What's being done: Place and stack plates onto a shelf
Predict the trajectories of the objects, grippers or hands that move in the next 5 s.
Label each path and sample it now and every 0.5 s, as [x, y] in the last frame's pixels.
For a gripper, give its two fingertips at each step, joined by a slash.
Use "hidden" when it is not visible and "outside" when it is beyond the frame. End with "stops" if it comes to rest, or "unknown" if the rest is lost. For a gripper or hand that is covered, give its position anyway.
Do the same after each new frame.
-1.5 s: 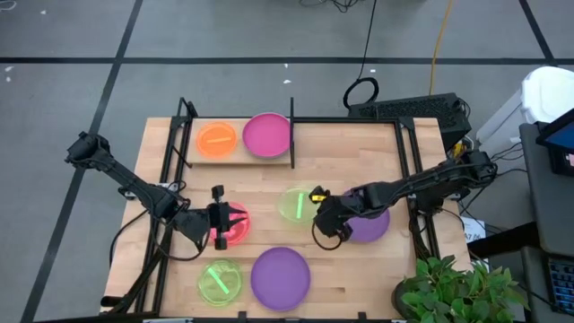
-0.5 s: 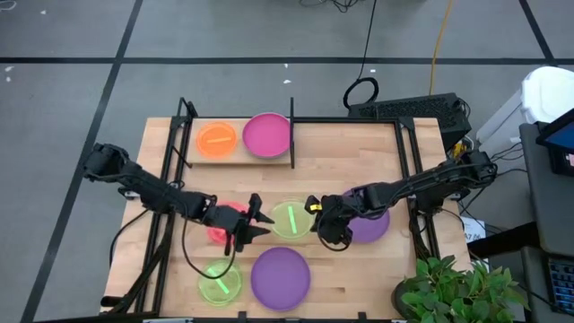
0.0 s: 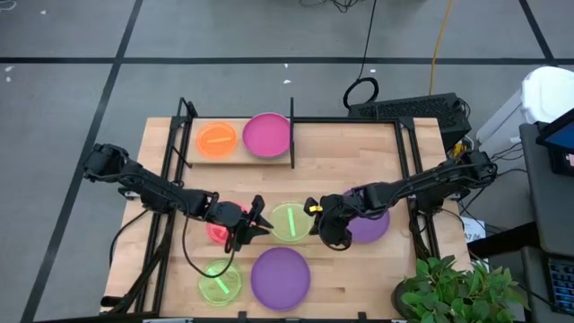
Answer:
translucent green plate: [291, 222] [291, 221] [291, 220] [291, 219] [290, 219] [290, 219] [290, 219] [290, 218] [290, 217] [285, 208] [277, 193]
robot's left gripper: [272, 228]/[269, 232] [271, 229]/[269, 232] [271, 230]/[268, 233] [271, 229]/[269, 232] [272, 227]/[269, 230] [272, 228]/[269, 231] [272, 227]/[269, 230] [271, 228]/[270, 230] [271, 229]/[270, 229] [271, 228]/[270, 228] [265, 211]/[264, 211]
robot's right gripper: [308, 233]/[308, 233] [308, 234]/[308, 234] [308, 234]/[308, 234] [308, 231]/[308, 231] [308, 231]/[308, 231] [307, 231]/[307, 231] [307, 232]/[307, 232] [307, 232]/[307, 232] [305, 232]/[305, 231] [302, 233]/[297, 226] [312, 217]/[309, 207]

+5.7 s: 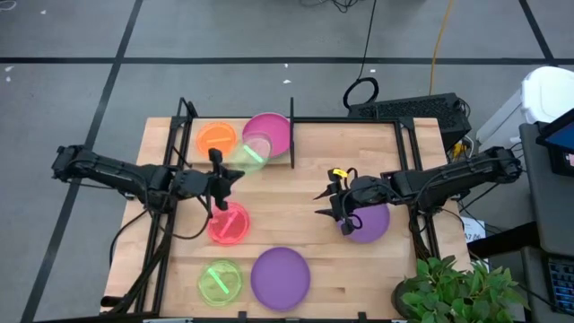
translucent green plate: [249, 153] [233, 142] [222, 136] [217, 136] stops
robot's left gripper: [244, 173]/[244, 173] [235, 159]/[235, 159] [225, 151]/[225, 151] [221, 150]/[222, 150] [223, 153]/[223, 154] [220, 151]/[221, 152] [219, 150]/[220, 151] [222, 151]/[222, 152] stops

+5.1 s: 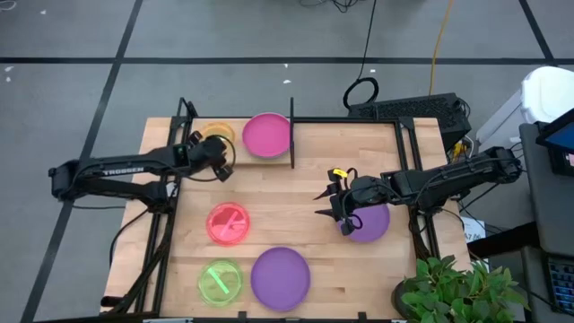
purple plate: [362, 215] [362, 215] [362, 215] [362, 215] [362, 215] [362, 215] [360, 213] [349, 205] [332, 191] [316, 166] [300, 138]
robot's left gripper: [221, 148]/[226, 153] [227, 157]/[231, 163] [231, 167]/[234, 173] [236, 175]/[239, 182] [238, 188]/[240, 195] [238, 190]/[240, 197] [238, 189]/[240, 196] [237, 186]/[240, 193] [233, 186]/[235, 193] stops
robot's right gripper: [315, 210]/[313, 199] [315, 210]/[313, 199] [316, 214]/[315, 203] [327, 229]/[328, 219] [332, 238]/[334, 228] [340, 236]/[342, 227] [342, 235]/[343, 228] [345, 231]/[345, 230] [332, 217]/[332, 217] [319, 198]/[319, 198] [303, 168]/[303, 168]

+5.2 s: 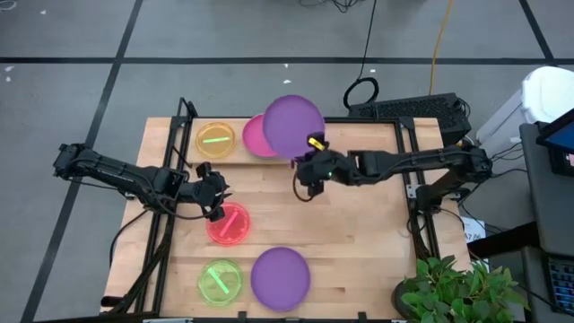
purple plate: [293, 127] [270, 118] [252, 127] [256, 127] [259, 127] [262, 128] [265, 128] [267, 131] stops
robot's left gripper: [229, 187]/[231, 194] [229, 187]/[231, 194] [229, 187]/[231, 194] [229, 187]/[231, 194] [229, 187]/[231, 194] [229, 187]/[231, 194] [229, 187]/[231, 194] [229, 188]/[231, 195] [229, 188]/[231, 195] [229, 189]/[231, 195] [224, 216]/[224, 224]
robot's right gripper: [296, 158]/[296, 158] [277, 149]/[277, 149] [261, 156]/[261, 156] [263, 153]/[263, 153] [266, 154]/[266, 154] [270, 151]/[270, 151] [270, 151]/[270, 151] [270, 152]/[270, 151] [271, 151]/[271, 150] [268, 154]/[268, 149] [274, 169]/[273, 163]

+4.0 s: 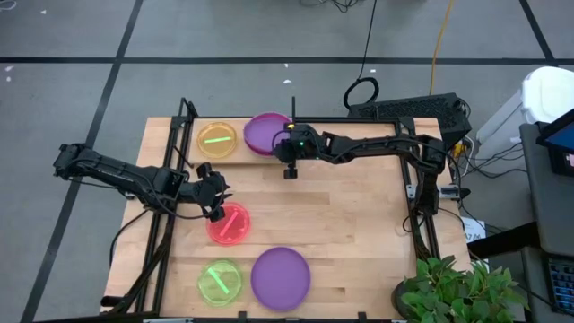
translucent pink plate: [228, 223] [228, 223] [228, 223] [228, 223] [228, 223] [229, 223] [230, 223] [229, 222] [228, 219] [228, 211] [228, 198]
robot's left gripper: [229, 188]/[231, 195] [229, 189]/[231, 195] [224, 216]/[224, 224] [214, 238]/[213, 246] [212, 235]/[209, 248] [215, 233]/[213, 239] [215, 234]/[213, 238] [216, 233]/[214, 237] [215, 235]/[215, 236] [218, 228]/[218, 229] [218, 215]/[218, 215]
robot's right gripper: [271, 151]/[271, 150] [268, 154]/[268, 149] [274, 169]/[273, 163] [280, 178]/[280, 172] [280, 188]/[279, 182] stops

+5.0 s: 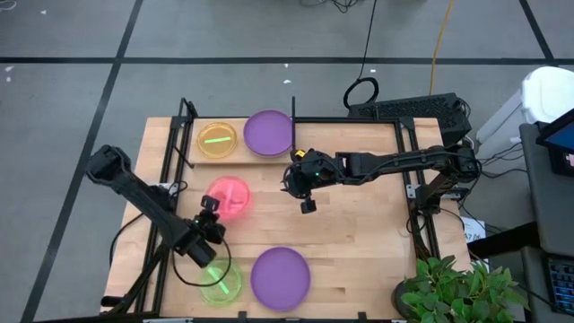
translucent pink plate: [228, 198] [226, 175] [223, 153] [216, 139] [213, 134] [213, 134] [214, 136] [215, 138] stops
robot's left gripper: [218, 215]/[218, 215] [224, 196]/[224, 196] [222, 172]/[222, 172] [217, 159]/[218, 159] [219, 154]/[219, 154] [218, 154]/[218, 154] [218, 154]/[218, 154] [217, 153]/[218, 155] [221, 156]/[222, 158] stops
robot's right gripper: [281, 189]/[280, 183] [285, 185]/[285, 179] [291, 184]/[290, 178] [292, 184]/[291, 178] [292, 184]/[291, 178] [292, 185]/[291, 178] [292, 185]/[291, 178] [292, 185]/[291, 179] [291, 184]/[290, 178] [289, 188]/[288, 182] [289, 194]/[288, 188]

